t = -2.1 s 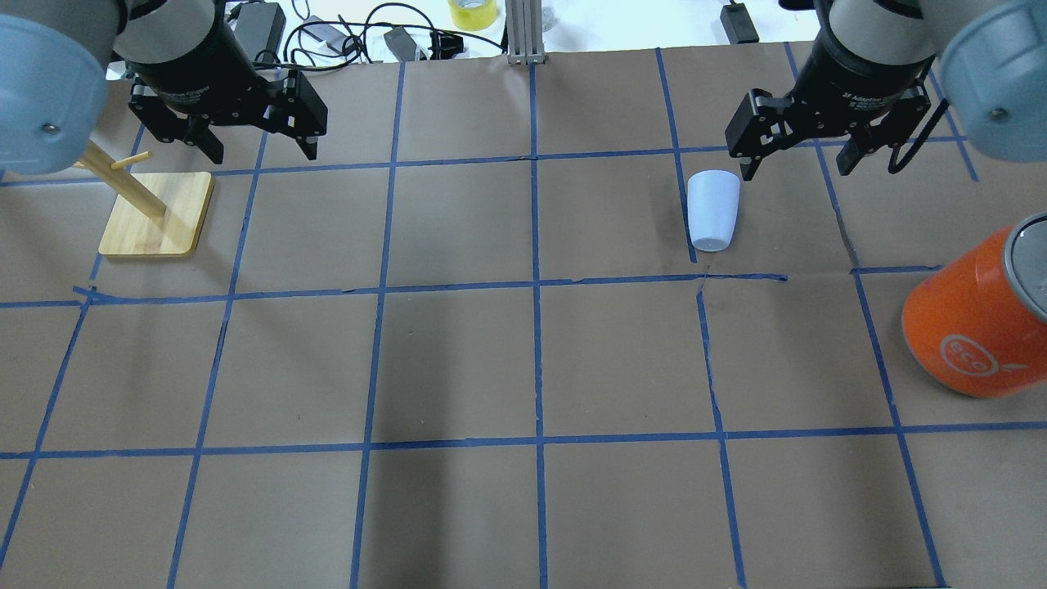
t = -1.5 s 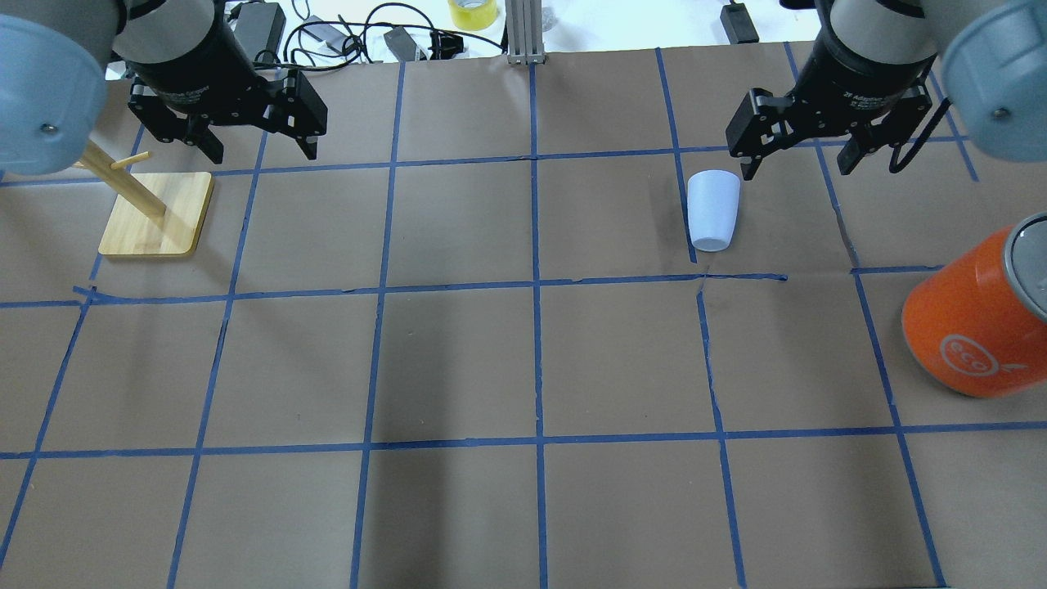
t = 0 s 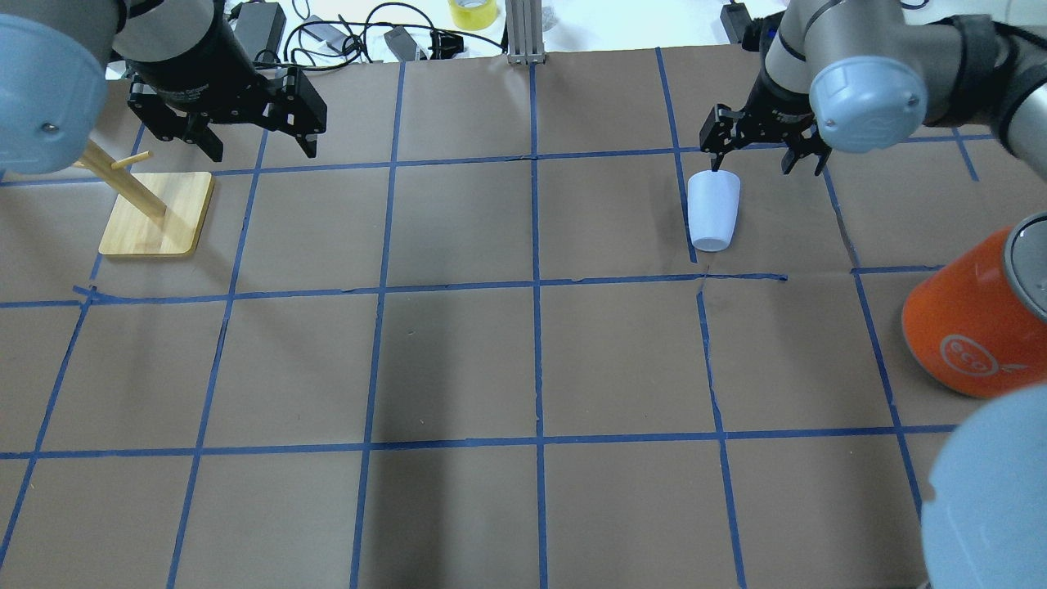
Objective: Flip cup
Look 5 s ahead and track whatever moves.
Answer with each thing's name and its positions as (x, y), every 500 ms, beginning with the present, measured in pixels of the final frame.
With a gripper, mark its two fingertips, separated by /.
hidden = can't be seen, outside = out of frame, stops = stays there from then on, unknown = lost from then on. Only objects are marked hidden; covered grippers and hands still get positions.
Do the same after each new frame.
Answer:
pale blue cup: (713, 209) (714, 211) (714, 213) (688, 211) (637, 206) hidden hidden hidden hidden (468, 245) (469, 248)
robot's right gripper: (717, 165)/(782, 168) (694, 197)/(750, 203) (692, 209)/(740, 214) (673, 205)/(719, 207) (615, 212)/(656, 194) (572, 217)/(593, 178) (545, 232)/(539, 189) (483, 260)/(470, 218) (477, 267)/(463, 217) (490, 232)/(479, 176) (564, 187)/(580, 122)

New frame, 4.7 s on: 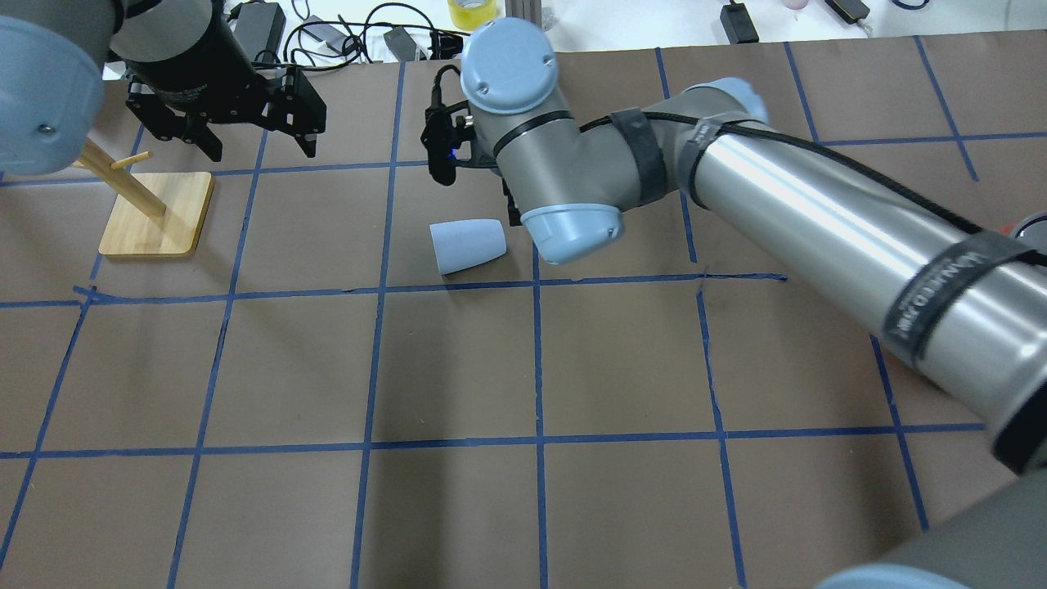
robot's left gripper: (224, 155)/(309, 150) (223, 154)/(309, 149) (235, 155)/(319, 147) (286, 152)/(361, 137) (330, 171)/(388, 143) (365, 184)/(409, 149) (392, 213)/(423, 181) (404, 230)/(430, 204) (412, 248)/(436, 223) (426, 250)/(446, 224) (438, 251)/(455, 226)
robot's right gripper: (520, 209)/(516, 147) (605, 169)/(635, 106) (691, 157)/(747, 105) (724, 173)/(798, 140) (719, 168)/(807, 168) (719, 125)/(810, 129) (709, 122)/(799, 123) (703, 127)/(787, 122) stops

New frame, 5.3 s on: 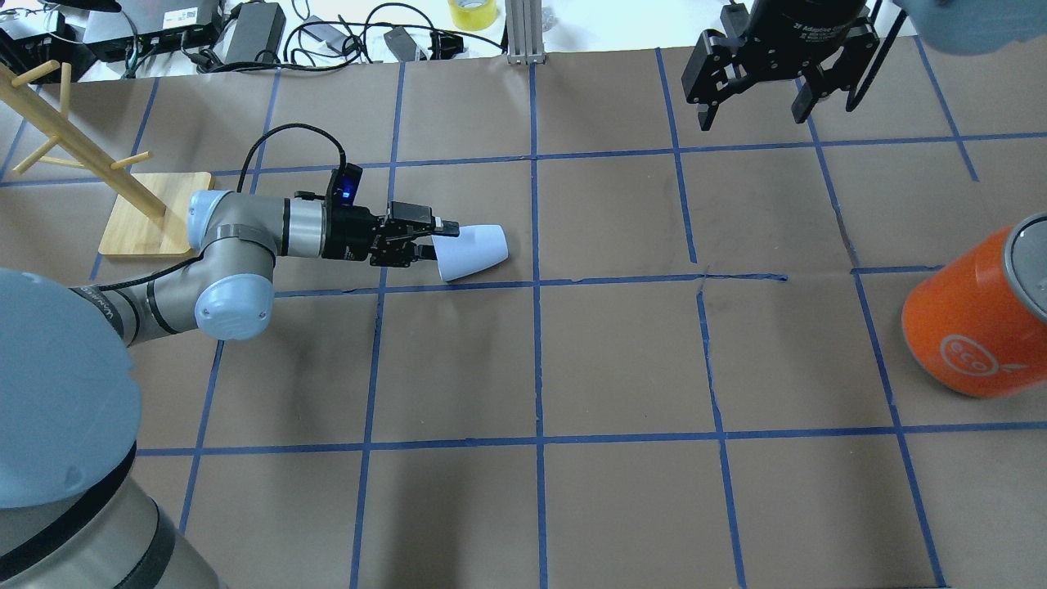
pale blue cup: (469, 252) (470, 239) (471, 227) (433, 215) (384, 203) (328, 192) (286, 190) (282, 197) (289, 204) stops
robot's left gripper: (444, 252)/(459, 228) (463, 242)/(472, 228) (467, 218)/(468, 217) (453, 157)/(454, 154) (414, 163)/(416, 161) (345, 181)/(348, 180) (296, 180)/(299, 180) (298, 193)/(300, 194) (300, 201)/(305, 202) (279, 190)/(321, 204) (274, 175)/(333, 180)

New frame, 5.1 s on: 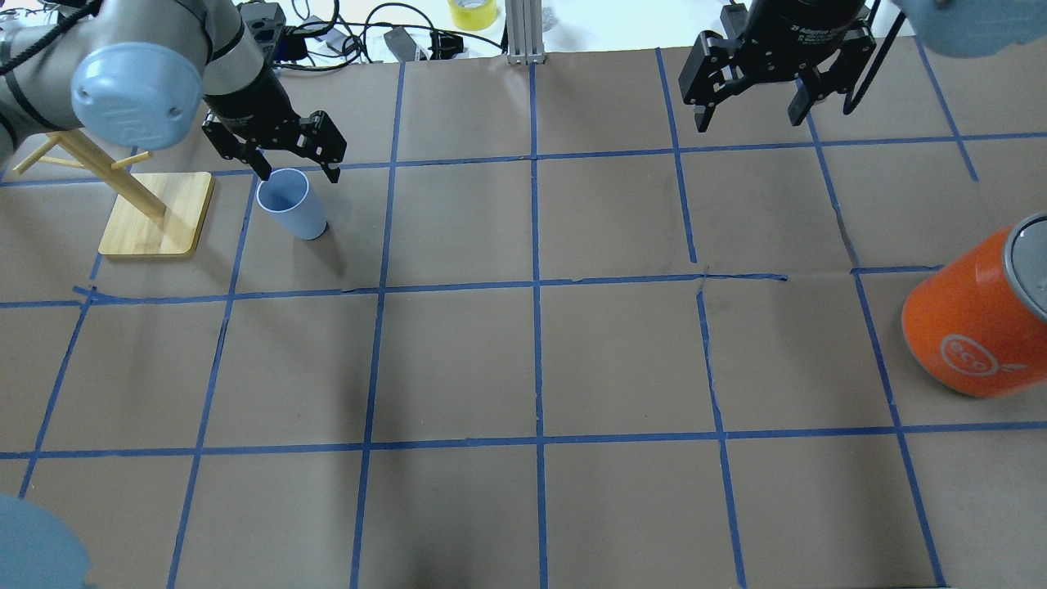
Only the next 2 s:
robot's left gripper: (271, 176)/(334, 177) (258, 187)/(338, 174) (223, 200)/(314, 186) (228, 168)/(316, 155) (229, 166)/(316, 154)

